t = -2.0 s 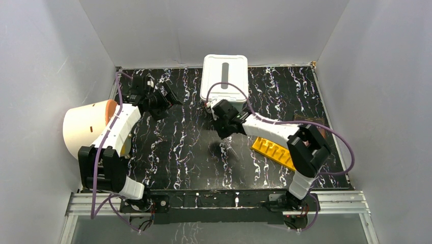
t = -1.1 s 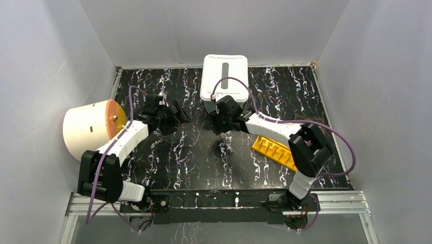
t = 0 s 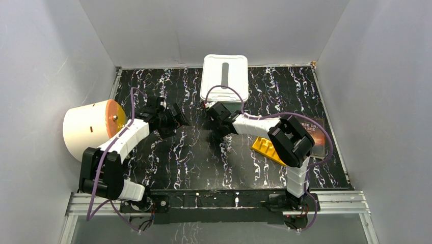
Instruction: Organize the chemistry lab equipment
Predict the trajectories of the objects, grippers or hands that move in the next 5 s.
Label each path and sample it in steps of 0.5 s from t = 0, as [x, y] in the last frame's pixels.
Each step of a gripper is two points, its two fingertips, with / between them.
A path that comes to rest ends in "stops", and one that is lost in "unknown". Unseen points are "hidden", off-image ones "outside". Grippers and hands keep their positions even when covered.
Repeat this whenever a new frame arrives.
clear glass test tube: [221, 140] [218, 141] [210, 132] [200, 119] [197, 113] [196, 110] [196, 99] [197, 95] [196, 98] [197, 101] [197, 103]
robot's left gripper: [175, 134]/[190, 124] [183, 139]/[195, 129] [188, 141]/[198, 132] [195, 136]/[202, 129] [200, 130]/[202, 127] [201, 129]/[203, 128] [199, 119]/[201, 119] [200, 108]/[202, 109] [197, 107]/[199, 108] [193, 113]/[196, 115] [194, 114]/[196, 116]
robot's right gripper: [218, 135]/[221, 134] [214, 134]/[217, 133] [203, 126]/[206, 125] [195, 117]/[197, 118] [194, 113]/[197, 113] [192, 111]/[201, 113] [203, 93]/[213, 95] [200, 83]/[209, 84] [197, 80]/[207, 83] [197, 82]/[203, 85] [198, 89]/[205, 91]

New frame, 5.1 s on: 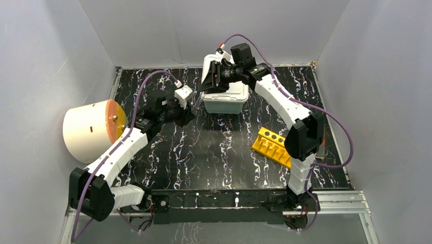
clear glass test tube: [197, 103] [198, 104] [198, 106] [206, 107] [235, 111] [268, 119] [270, 122] [269, 124] [270, 126] [269, 128] [268, 133]
robot's left gripper: [194, 114]/[196, 116] [193, 115]/[195, 117] [193, 116]/[195, 118] [189, 107]/[201, 117] [193, 102]/[205, 112] [195, 105]/[208, 112] [197, 111]/[209, 117] [199, 112]/[210, 118] stops
robot's right gripper: [199, 90]/[204, 92] [200, 92]/[204, 94] [201, 96]/[204, 97] [206, 96]/[209, 97] [237, 98]/[240, 98] [268, 108]/[273, 108] [274, 115]/[278, 116] [272, 111]/[276, 112] [273, 114]/[277, 114] [272, 116]/[275, 117] [271, 124]/[275, 125]

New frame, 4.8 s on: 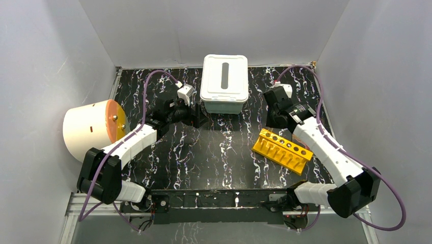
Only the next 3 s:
robot's left gripper: [198, 114]/[210, 119] [198, 114]/[210, 120] [197, 115]/[209, 121] [196, 115]/[208, 121] [193, 114]/[208, 119] [171, 90]/[191, 87] [128, 89]/[153, 80]
robot's right gripper: [271, 123]/[275, 123] [270, 126]/[274, 127] [269, 126]/[273, 127] [265, 124]/[270, 124] [261, 120]/[276, 122] [270, 92]/[290, 94] [297, 81]/[323, 86]

